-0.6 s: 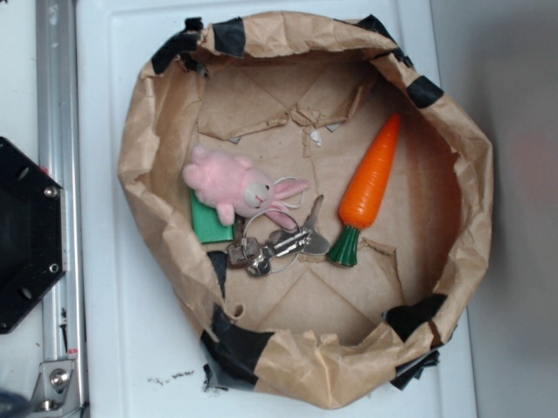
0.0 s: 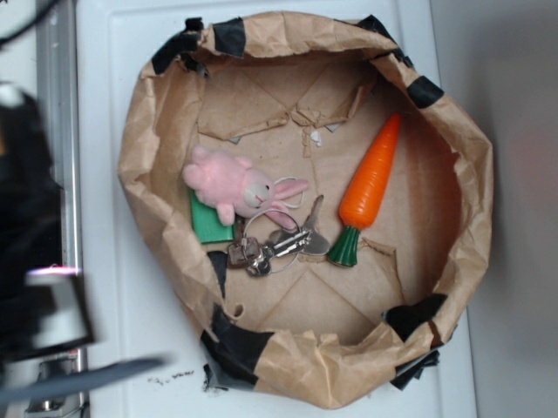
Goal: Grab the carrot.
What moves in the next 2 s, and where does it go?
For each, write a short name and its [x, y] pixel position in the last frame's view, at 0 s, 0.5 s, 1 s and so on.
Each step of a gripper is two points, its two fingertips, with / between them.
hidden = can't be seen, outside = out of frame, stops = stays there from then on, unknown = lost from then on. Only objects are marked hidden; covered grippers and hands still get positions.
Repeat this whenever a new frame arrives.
orange toy carrot: [367, 188] hidden hidden hidden [337, 214]
robot's right gripper: [40, 161]/[53, 294] [252, 190]/[305, 273] [343, 175]/[401, 233] [348, 201]/[394, 241] [326, 208]/[359, 260]

